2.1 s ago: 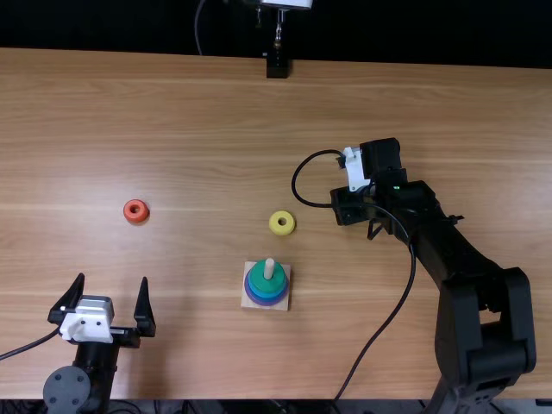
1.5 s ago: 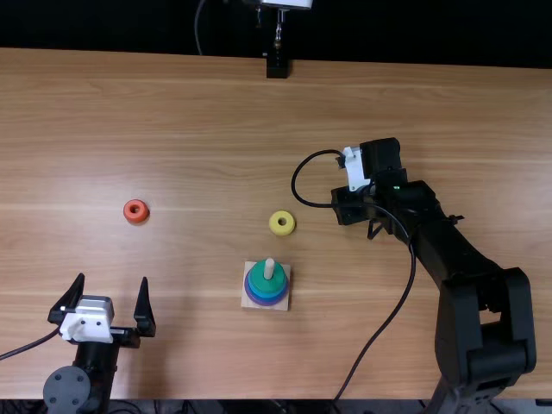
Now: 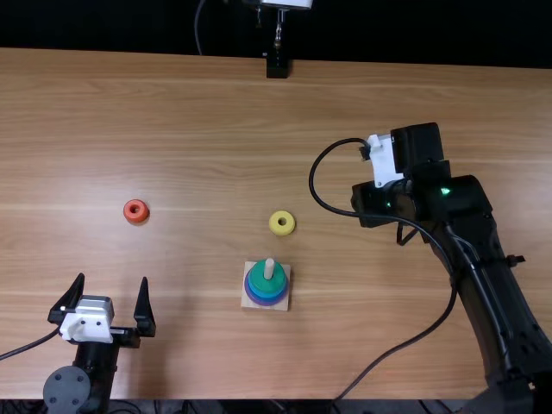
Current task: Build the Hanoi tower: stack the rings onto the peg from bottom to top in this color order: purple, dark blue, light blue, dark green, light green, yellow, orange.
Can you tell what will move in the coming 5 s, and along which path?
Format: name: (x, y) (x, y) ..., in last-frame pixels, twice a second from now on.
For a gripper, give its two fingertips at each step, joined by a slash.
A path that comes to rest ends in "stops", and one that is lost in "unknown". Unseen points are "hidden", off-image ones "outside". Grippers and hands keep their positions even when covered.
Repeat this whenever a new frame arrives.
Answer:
light green ring: hidden (330, 215) (308, 230) (286, 246) (277, 254) (274, 257) (272, 259) stops
robot's right gripper: (352, 199)/(379, 191) (329, 203)/(358, 190) (290, 241)/(316, 222) (270, 257)/(295, 236) (265, 264)/(290, 242) (260, 269)/(284, 246) (259, 269)/(283, 247) (259, 269)/(283, 247) (255, 264)/(280, 241) (256, 268)/(280, 246) (255, 269)/(279, 247)

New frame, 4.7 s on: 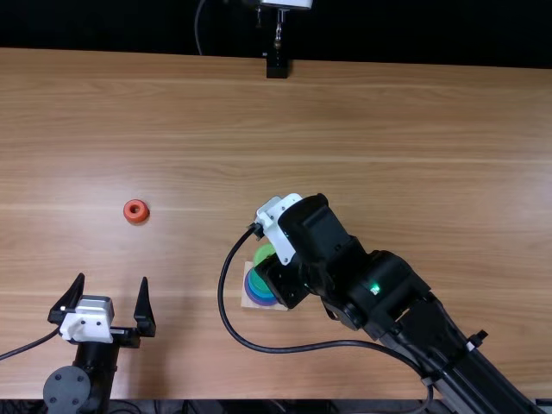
light green ring: (268, 259) (267, 260) (268, 273) stops
robot's right gripper: (255, 268)/(279, 246) (254, 269)/(278, 246) (246, 274)/(283, 240) (244, 217)/(291, 184) (247, 212)/(294, 194) (253, 222)/(299, 210) (256, 218)/(302, 207) (254, 214)/(300, 203) (254, 215)/(300, 204) (259, 214)/(295, 206) (271, 220)/(291, 214)

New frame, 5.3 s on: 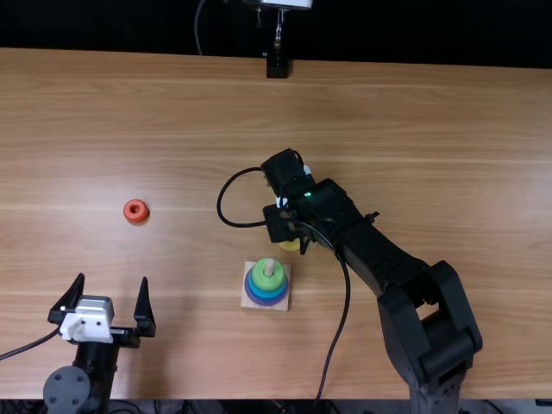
robot's right gripper: (275, 222)/(290, 218) (275, 242)/(309, 231) (280, 241)/(304, 233) (279, 239)/(303, 232) (279, 230)/(304, 221) (283, 219)/(309, 208) (281, 213)/(309, 199) (258, 243)/(284, 224) (263, 264)/(288, 244) (258, 268)/(282, 248) (258, 273)/(283, 253)

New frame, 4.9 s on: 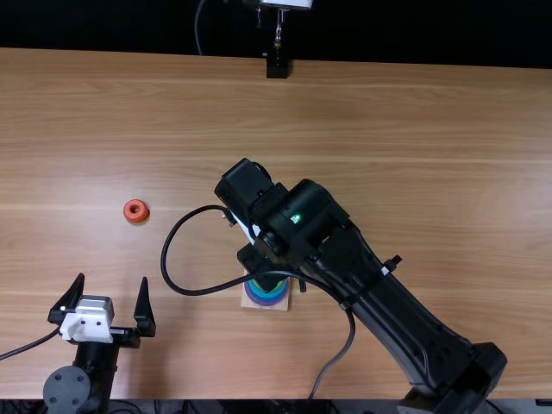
robot's right gripper: (257, 271)/(282, 251) (258, 276)/(284, 254) (253, 282)/(292, 249) (230, 224)/(278, 191) (356, 125)/(429, 111) (434, 217)/(502, 220) (416, 270)/(476, 274) (409, 278)/(467, 283) stops

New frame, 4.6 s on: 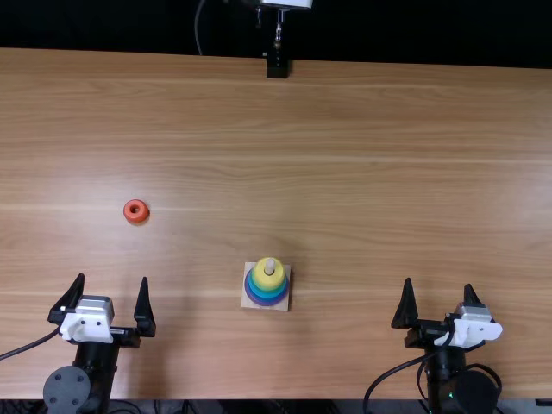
robot's left gripper: (86, 274)/(145, 278) (85, 273)/(144, 276) (76, 217)/(141, 221) (82, 211)/(138, 208) (94, 199)/(145, 196) (108, 204)/(157, 206) (111, 211)/(160, 217) (115, 199)/(163, 207) (119, 201)/(159, 207) stops

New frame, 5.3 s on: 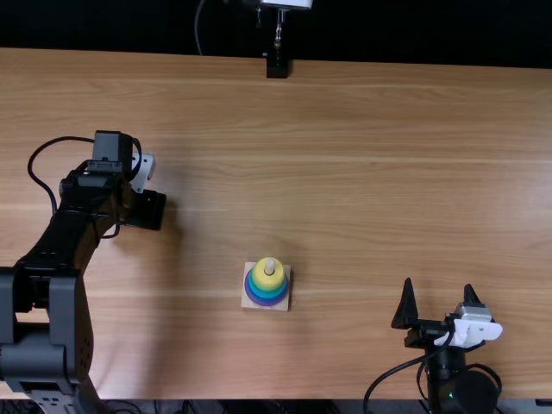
robot's left gripper: (121, 208)/(157, 213) (124, 209)/(146, 212) (120, 227)/(144, 230) (122, 231)/(148, 237) (170, 241)/(196, 253) (219, 247)/(244, 262) (243, 247)/(268, 262) (250, 249)/(275, 265) (257, 252)/(281, 268) (253, 253)/(283, 272) (242, 223)/(288, 247)

